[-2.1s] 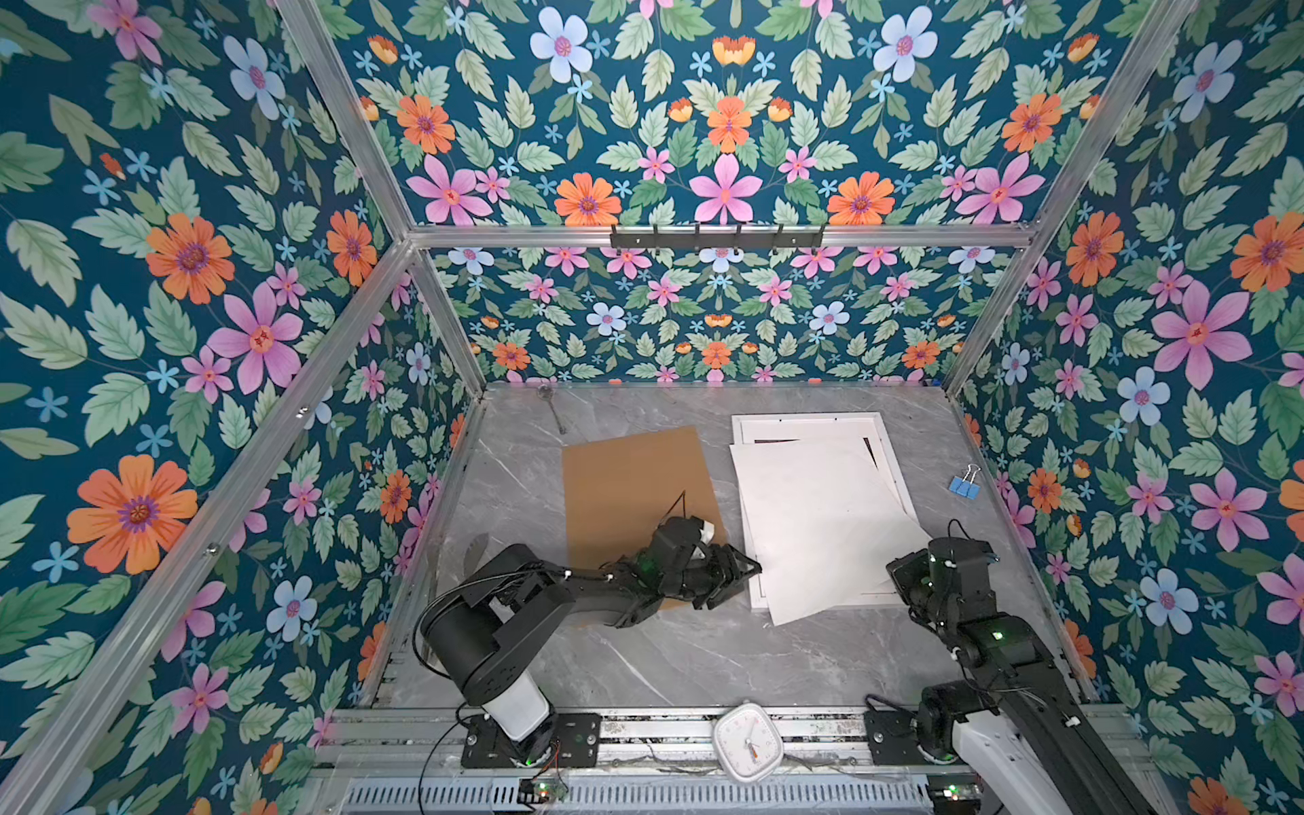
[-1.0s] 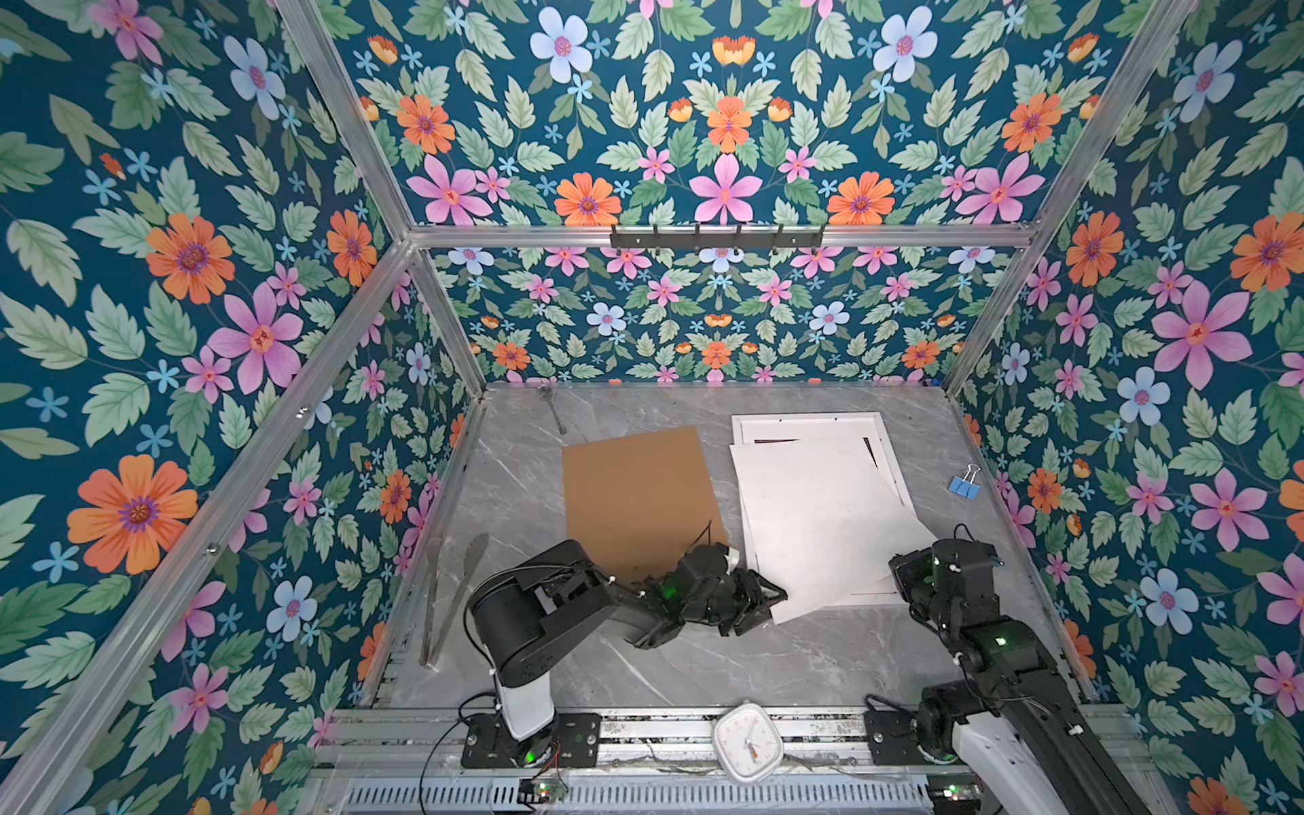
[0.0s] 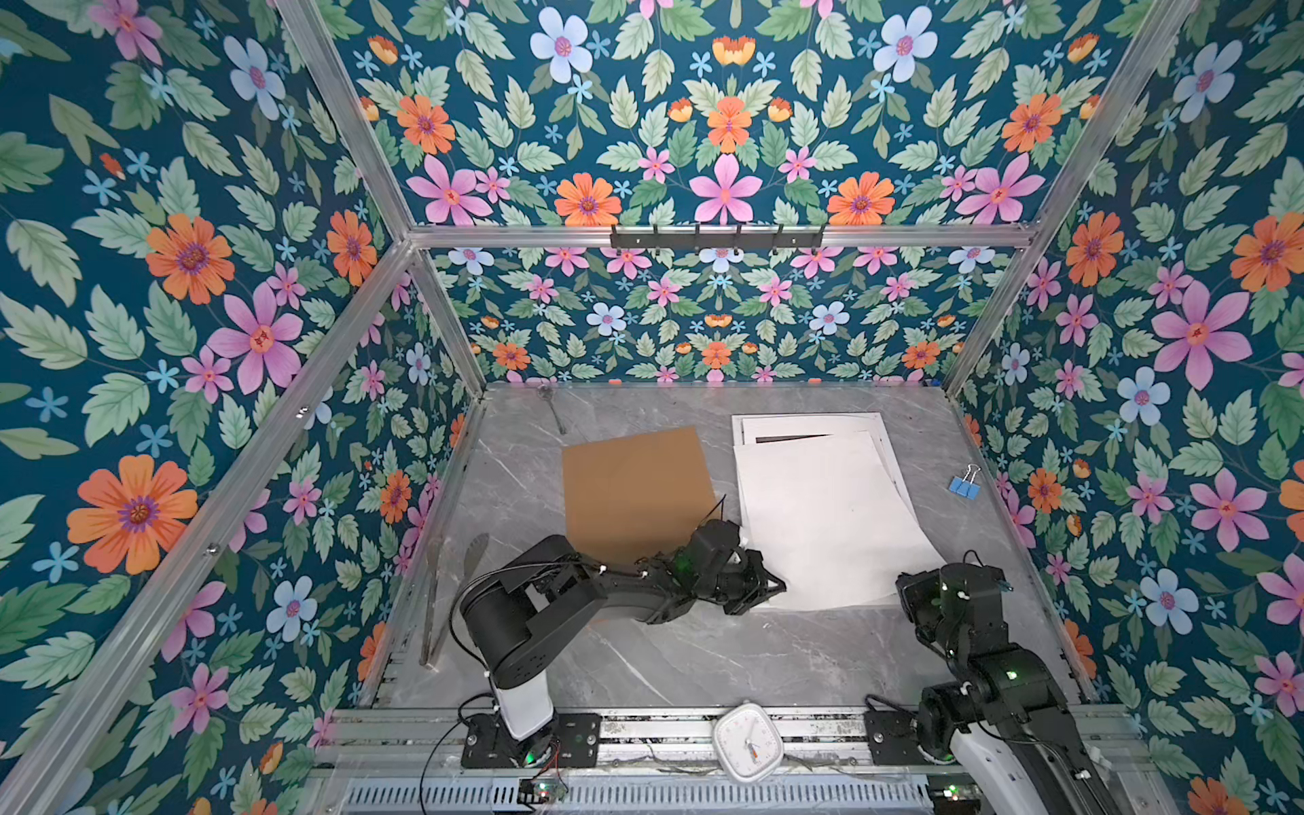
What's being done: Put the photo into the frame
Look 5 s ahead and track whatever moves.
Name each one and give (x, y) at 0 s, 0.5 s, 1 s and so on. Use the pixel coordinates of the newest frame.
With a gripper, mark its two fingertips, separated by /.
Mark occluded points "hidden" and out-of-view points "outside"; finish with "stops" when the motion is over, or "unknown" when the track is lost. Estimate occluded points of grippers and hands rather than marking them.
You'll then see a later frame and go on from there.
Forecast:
white photo sheet: (831, 520) (827, 513) (836, 505) (839, 497) (840, 490) (823, 474) (801, 456) (780, 438) (712, 452) (693, 456) (678, 455)
robot's left gripper: (782, 583)/(782, 583) (775, 573)/(775, 573) (784, 552)/(784, 552) (790, 533)/(790, 533) (782, 540)/(782, 540) (771, 501)/(771, 501) (753, 486)/(753, 486) (716, 499)/(716, 499) (667, 498)/(667, 498) (643, 503)/(643, 503) (633, 497)/(633, 497)
robot's right gripper: (898, 577)/(899, 579) (883, 557)/(884, 558) (896, 532)/(896, 534) (902, 511)/(903, 513) (897, 524)/(897, 525) (898, 499)/(898, 501) (876, 492)/(877, 493) (842, 501)/(846, 505) (811, 509)/(832, 528) (792, 521)/(818, 537) (789, 536)/(818, 547)

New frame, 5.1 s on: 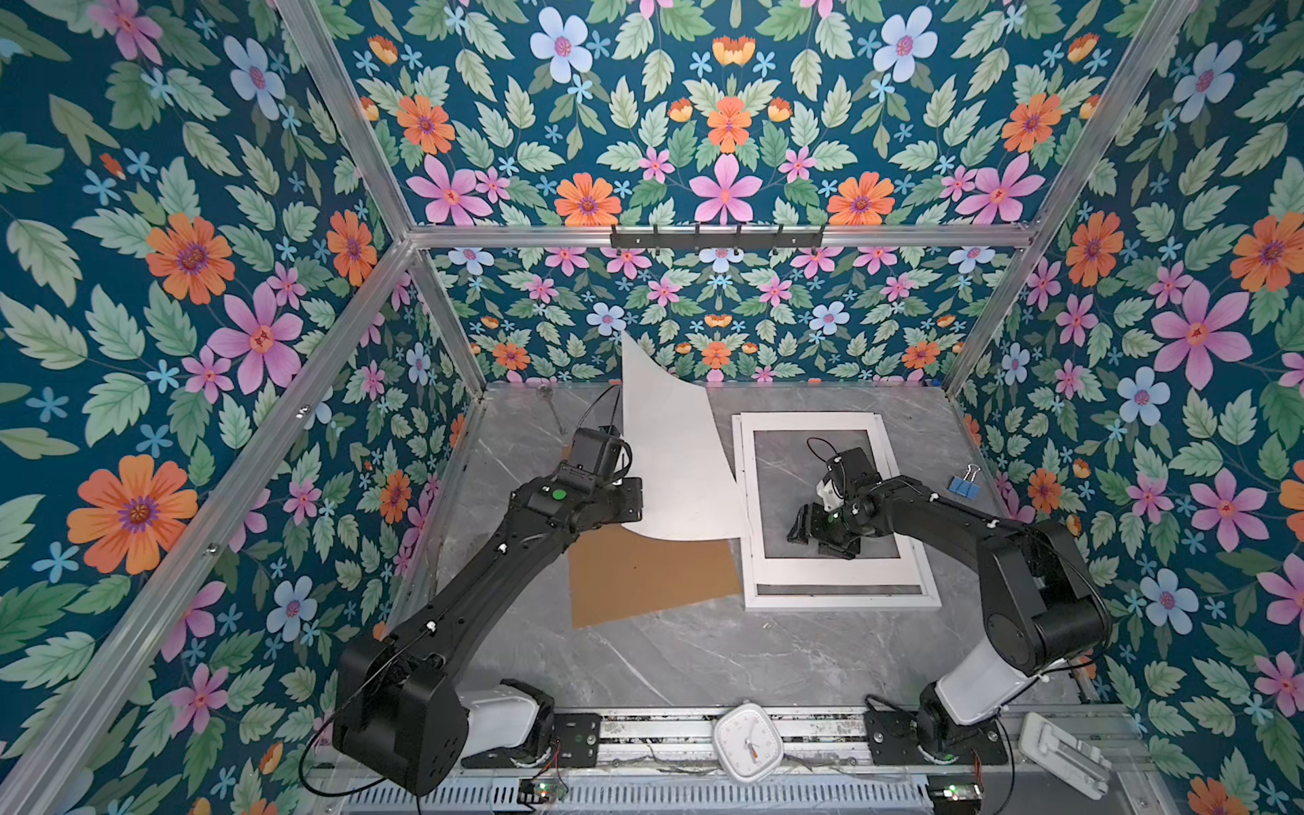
white photo sheet: (674, 454) (668, 458) (668, 456) (666, 450) (666, 456) (666, 458) (666, 459) (664, 460) (664, 459) (661, 450) (639, 443)
robot's left gripper: (632, 499)/(632, 499) (631, 502)/(631, 502) (632, 502)/(632, 502) (631, 494)/(631, 494) (632, 500)/(632, 500) (634, 501)/(634, 501) (634, 501)/(634, 501) (636, 502)/(636, 502) (637, 493)/(637, 493) (641, 489)/(641, 489) (645, 476)/(645, 476)
robot's right gripper: (789, 538)/(818, 549) (792, 547)/(820, 557) (791, 553)/(820, 564) (789, 533)/(818, 545) (791, 548)/(820, 558) (786, 550)/(814, 559) (786, 556)/(813, 565) (787, 558)/(814, 566) (784, 550)/(816, 559) (762, 523)/(790, 542) (740, 521)/(759, 554)

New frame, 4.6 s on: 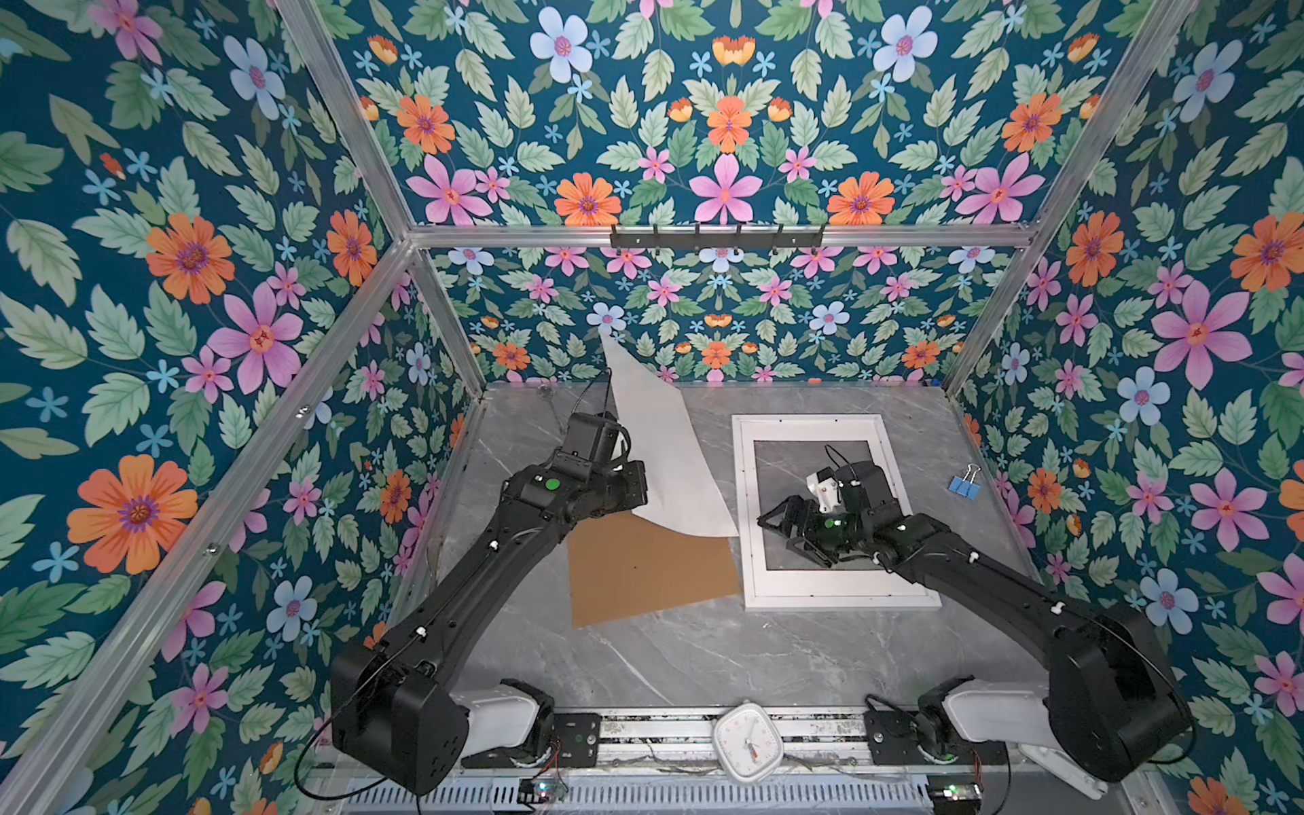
white photo sheet: (660, 448) (634, 442) (631, 447) (628, 452) (639, 458) (650, 465) (713, 443) (801, 437) (819, 469) (819, 490) (817, 500)
robot's left gripper: (642, 487)/(642, 487) (645, 475)/(645, 475) (643, 480)/(643, 480) (641, 481)/(641, 481) (637, 483)/(637, 483) (636, 485)/(636, 485) (671, 482)/(671, 482) (734, 498)/(734, 498) (749, 522)/(749, 522) (752, 544)/(752, 544) (756, 550)/(756, 550)
robot's right gripper: (759, 521)/(785, 544) (741, 519)/(756, 554) (705, 506)/(708, 542) (687, 507)/(686, 535) (692, 511)/(692, 520) (699, 487)/(699, 489) (774, 464)/(775, 466) (860, 513)/(861, 515) (868, 545)/(870, 546) (866, 561)/(868, 563) (863, 564)/(873, 570)

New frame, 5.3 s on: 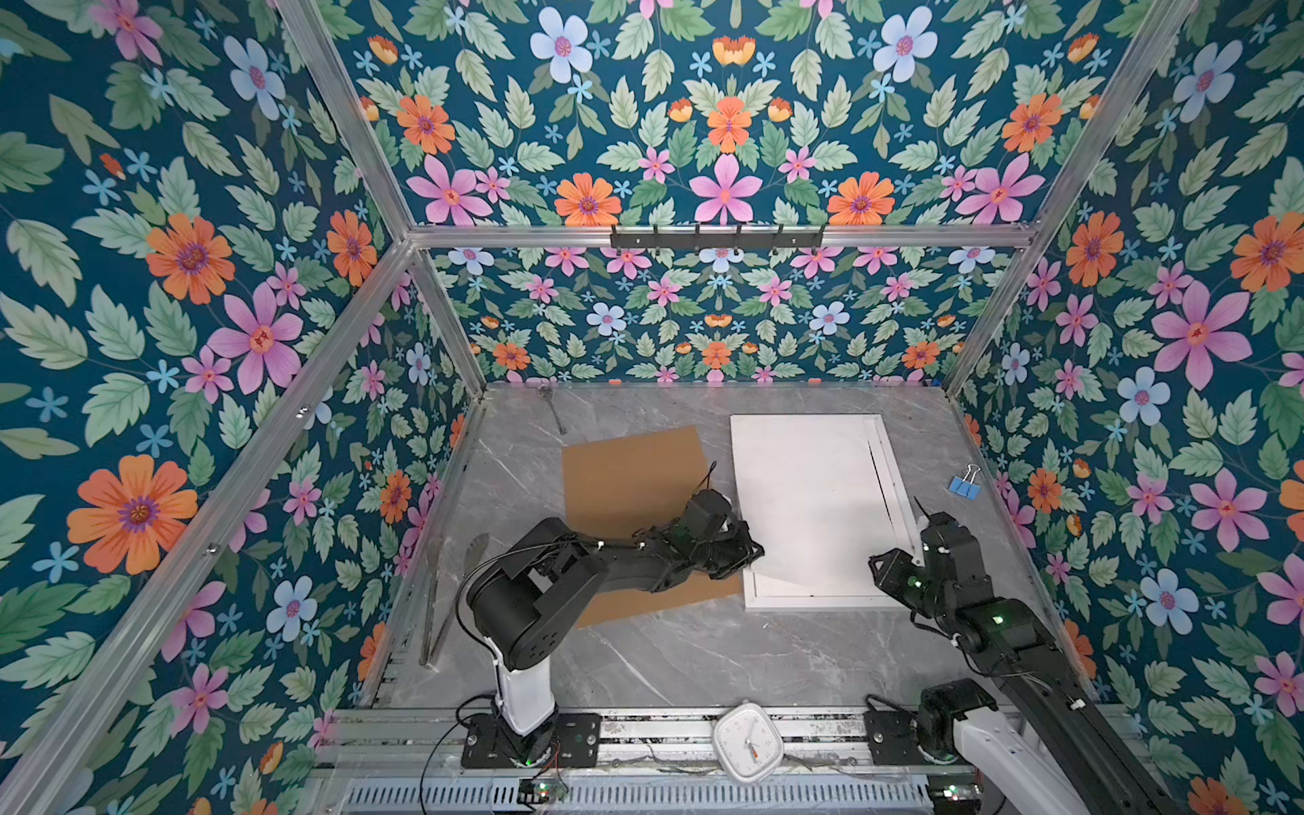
white photo sheet: (815, 501) (811, 501) (792, 502) (774, 503) (759, 504) (750, 505) (748, 505) (748, 504) stops
robot's left gripper: (762, 549)/(762, 549) (768, 549)/(768, 549) (753, 550)/(753, 550) (715, 558)/(715, 558) (696, 560)/(696, 560) (686, 564)/(686, 564) stops
robot's right gripper: (869, 561)/(882, 569) (888, 547)/(905, 563) (872, 544)/(899, 569) (855, 547)/(883, 571) (838, 548)/(862, 571) (822, 542)/(843, 564) (813, 539)/(834, 558) (807, 536)/(827, 554) (804, 534)/(822, 551) (804, 524)/(817, 541) (802, 516)/(811, 534)

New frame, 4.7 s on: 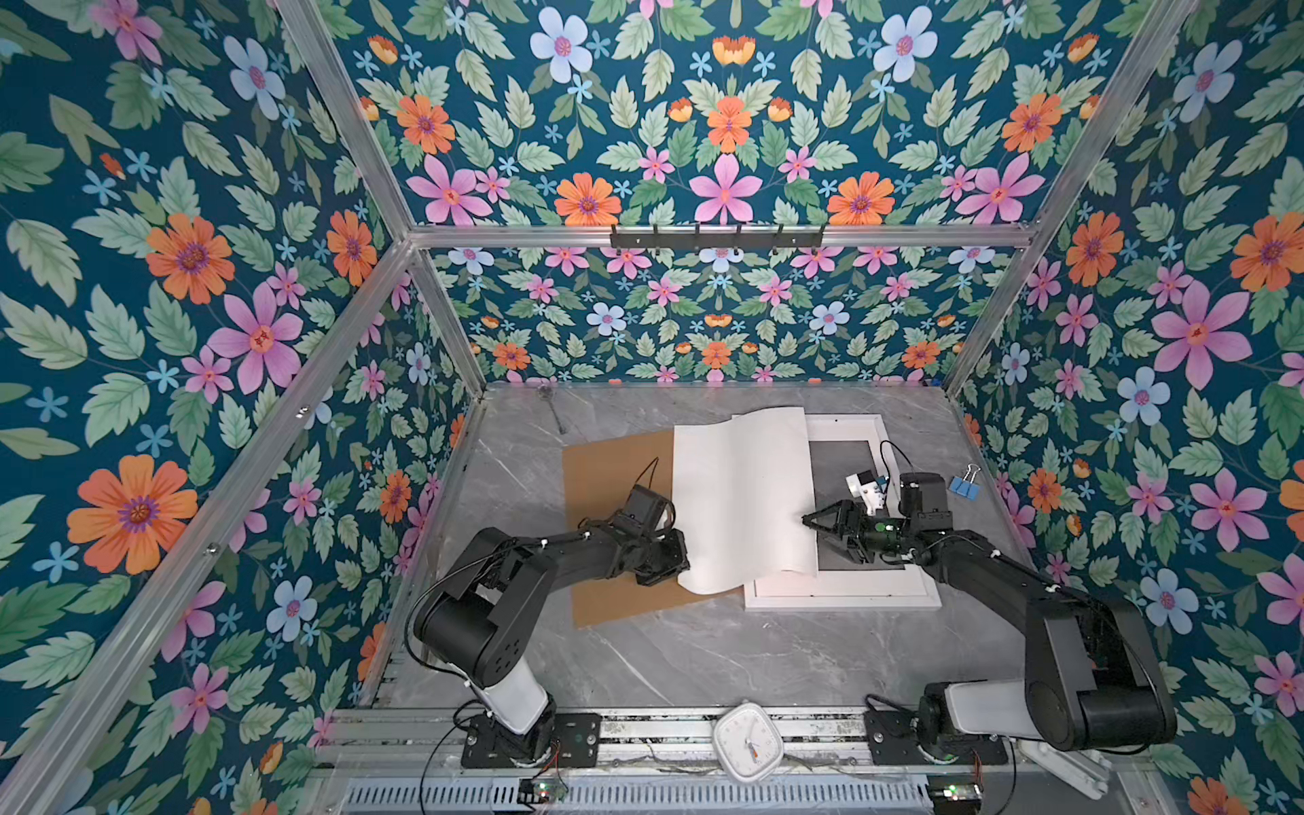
white photo sheet: (744, 497) (742, 495) (744, 496) (761, 499) (799, 502) (815, 501) (822, 500) (825, 503) stops
robot's left gripper: (687, 565)/(687, 565) (686, 567)/(686, 567) (686, 566)/(686, 566) (701, 555)/(701, 555) (737, 550)/(737, 550) (756, 545)/(756, 545) (763, 541)/(763, 541) (771, 542)/(771, 542) (773, 546)/(773, 546) stops
robot's right gripper: (804, 520)/(815, 536) (802, 511)/(808, 528) (804, 510)/(809, 524) (812, 520)/(812, 521) (861, 529)/(862, 530) (878, 530)/(879, 532) (887, 523)/(889, 525) (892, 532)/(893, 533) (894, 531)/(899, 538) (898, 521)/(928, 556) (897, 519)/(927, 554)

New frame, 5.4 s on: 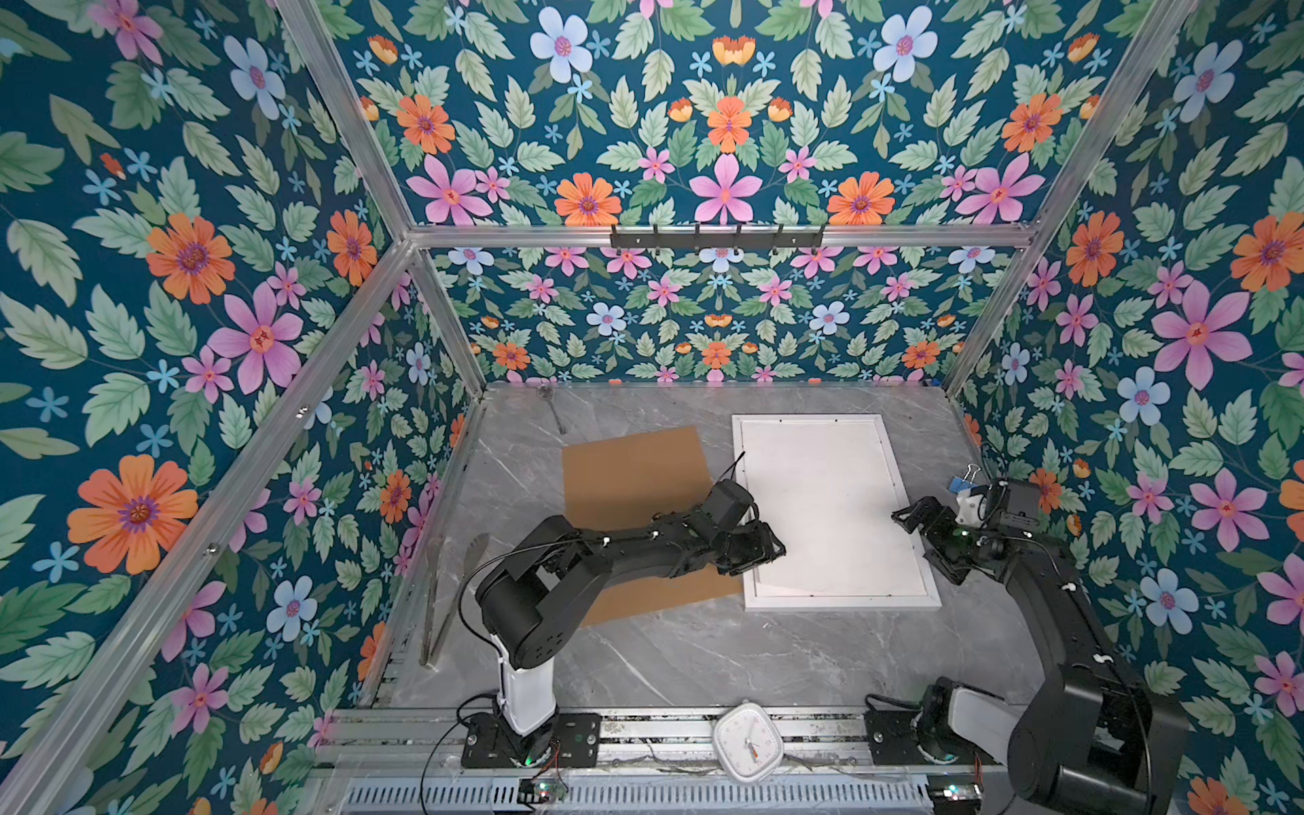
robot's left gripper: (762, 558)/(783, 549) (688, 553)/(719, 544) (585, 540)/(625, 523) (556, 547)/(598, 528) (564, 551)/(602, 533) (574, 542)/(609, 526) (578, 541)/(610, 525) (579, 545)/(611, 527) (579, 537)/(612, 518) (586, 521)/(617, 500) (594, 506)/(621, 485)
robot's right gripper: (894, 515)/(924, 552) (833, 506)/(868, 531) (730, 478)/(768, 488) (688, 481)/(728, 486) (685, 497)/(726, 501) (689, 505)/(729, 511) (689, 506)/(727, 515) (694, 500)/(728, 515) (698, 496)/(729, 513) (702, 490)/(731, 509) (704, 486)/(732, 505)

